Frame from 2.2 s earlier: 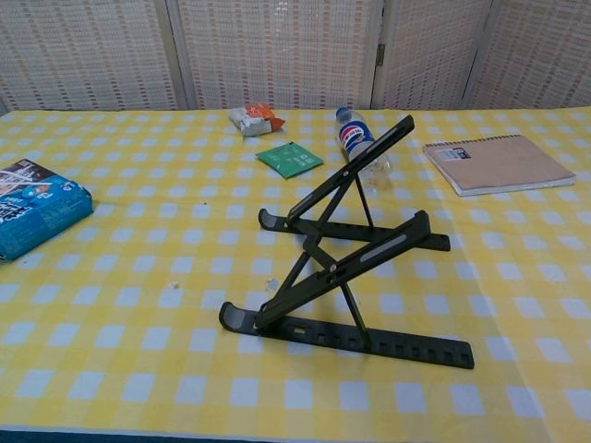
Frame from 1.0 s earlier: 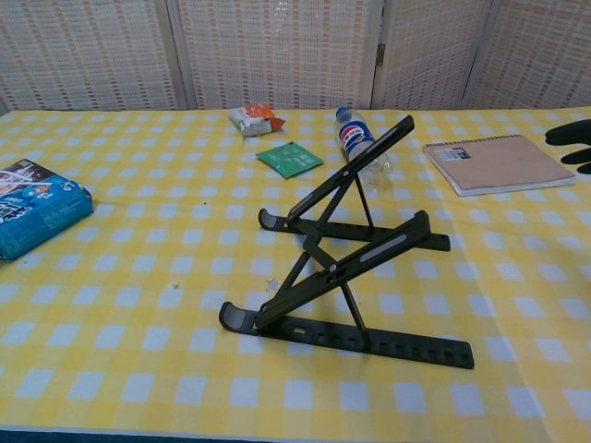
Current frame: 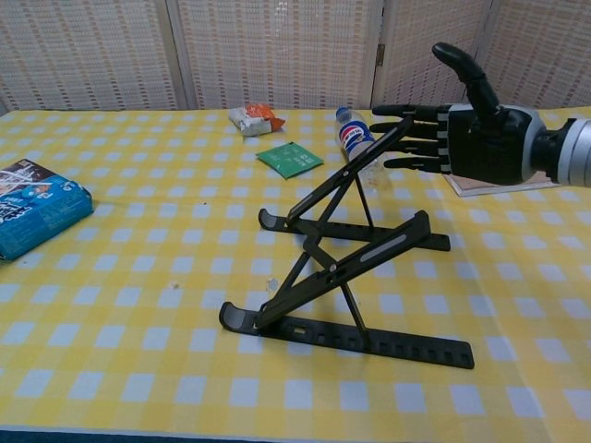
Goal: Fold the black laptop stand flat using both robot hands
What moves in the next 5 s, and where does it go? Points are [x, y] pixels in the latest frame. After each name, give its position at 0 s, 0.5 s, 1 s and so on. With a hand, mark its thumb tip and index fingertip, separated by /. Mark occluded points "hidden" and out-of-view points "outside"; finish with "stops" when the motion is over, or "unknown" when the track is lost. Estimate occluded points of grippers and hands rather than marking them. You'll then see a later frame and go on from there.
black laptop stand: [344, 257] [295, 268] [261, 279] [244, 289] [235, 295] [232, 297] [233, 299] [232, 299] [229, 287] [221, 266] [215, 258]
left robot hand: outside outside outside outside [73, 261]/[127, 175] [125, 270]/[176, 215] [157, 254]/[201, 227] [166, 248]/[213, 230] [159, 236]/[203, 224] [148, 223]/[189, 212] [139, 219]/[177, 207]
right robot hand: [434, 48]/[372, 111] [356, 43]/[291, 116] [284, 37]/[218, 115] [254, 23]/[183, 108] [234, 12]/[162, 105] [217, 13]/[151, 109] [216, 21]/[154, 114] [218, 22]/[157, 115] [228, 18]/[168, 111] [253, 5]/[191, 94] [308, 143]/[251, 122]

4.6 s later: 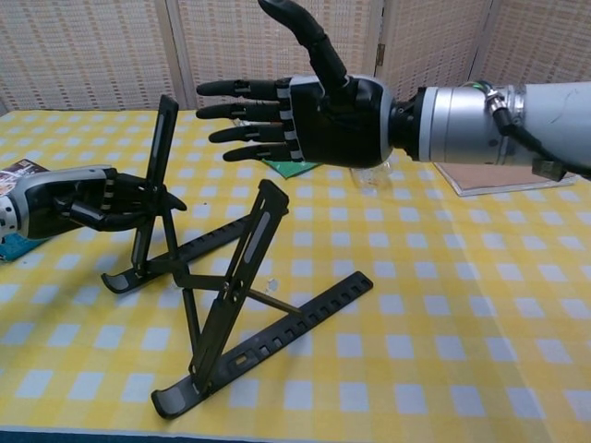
black laptop stand: [219, 262] [214, 257] [214, 250] [215, 246] [216, 238] [222, 237] [217, 242] [211, 247] [211, 249] [214, 252] [213, 255]
left robot hand: [145, 220]/[186, 209] [138, 219]/[175, 207] [136, 216]/[170, 204] [134, 215]/[166, 202] [133, 214]/[164, 203] [135, 224]/[168, 209] [121, 237]/[155, 214] [107, 250]/[143, 219] [116, 260]/[152, 226] [120, 266]/[157, 231] [122, 271]/[160, 237]
right robot hand: [260, 1]/[197, 90] [320, 178]/[265, 130] [287, 249]/[243, 166] [252, 303]/[220, 192] [254, 275]/[223, 164] [277, 263]/[235, 147] [275, 293]/[217, 168] [267, 326]/[195, 190] [264, 329]/[191, 190] [259, 330]/[188, 192] [256, 335]/[186, 198]

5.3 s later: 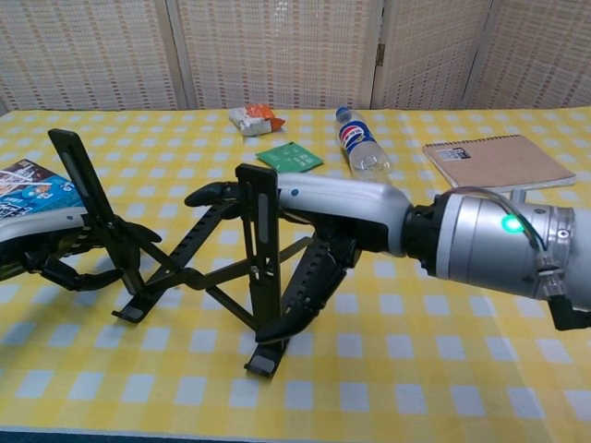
black laptop stand: [211, 258] [213, 260] [211, 263] [214, 266] [219, 270] [221, 271] [227, 274] stops
left robot hand: [123, 272]/[161, 240] [123, 276]/[162, 249] [120, 281]/[162, 236] [118, 283]/[160, 236] [118, 284]/[161, 237] [120, 281]/[162, 233] [130, 260]/[181, 208] [160, 240]/[200, 193] [129, 229]/[171, 179] [86, 201]/[136, 144] [64, 160]/[103, 111]
right robot hand: [256, 339]/[185, 202] [259, 342]/[188, 206] [249, 334]/[199, 210] [272, 300]/[226, 219] [291, 295]/[241, 241] [305, 279]/[251, 227] [368, 173]/[295, 101] [435, 85]/[375, 24] [404, 255]/[330, 129] [362, 308]/[295, 173] [300, 317]/[249, 176]

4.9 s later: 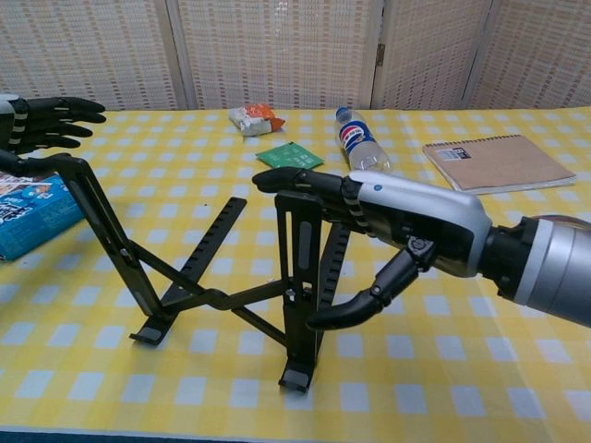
black laptop stand: [230, 277] [230, 272] [238, 256] [251, 280] [251, 280] [252, 280] [255, 281] [259, 282] [259, 282] [255, 284] [254, 287]
left robot hand: [67, 162]/[105, 109] [49, 152]/[96, 120] [52, 159]/[101, 125] [64, 153]/[114, 121] [128, 212]/[175, 141] [175, 225]/[229, 157] [203, 233]/[264, 169] [207, 235]/[266, 172] [205, 237]/[263, 172] [206, 241]/[265, 175] [214, 250]/[273, 181]
right robot hand: [307, 322]/[253, 180] [269, 294]/[235, 158] [318, 244]/[298, 121] [463, 160]/[447, 16] [440, 248]/[363, 95] [380, 285]/[320, 216] [358, 300]/[325, 263] [351, 312]/[319, 271] [335, 316]/[303, 281] [323, 316]/[290, 282] [307, 312]/[274, 278]

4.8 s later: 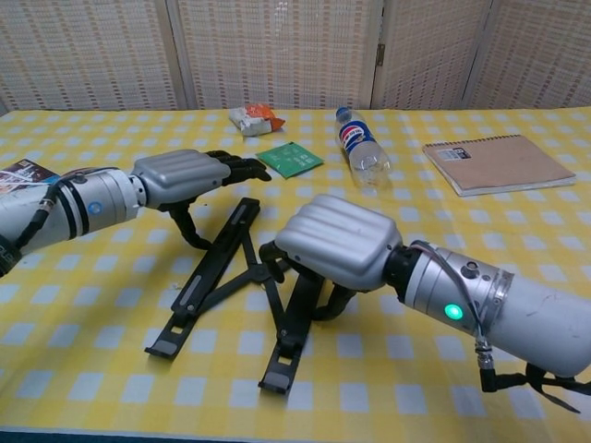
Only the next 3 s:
left robot hand: [211, 246]/[271, 179] [219, 255]/[276, 184] [180, 228]/[227, 151] [158, 223]/[201, 146] [150, 223]/[191, 146] [146, 222]/[187, 145] [143, 217]/[182, 137]
right robot hand: [312, 315]/[280, 281] [300, 308]/[266, 275] [305, 326]/[196, 257] [306, 321]/[192, 281] [298, 323]/[188, 287] [287, 317]/[213, 293] [295, 292]/[217, 253]

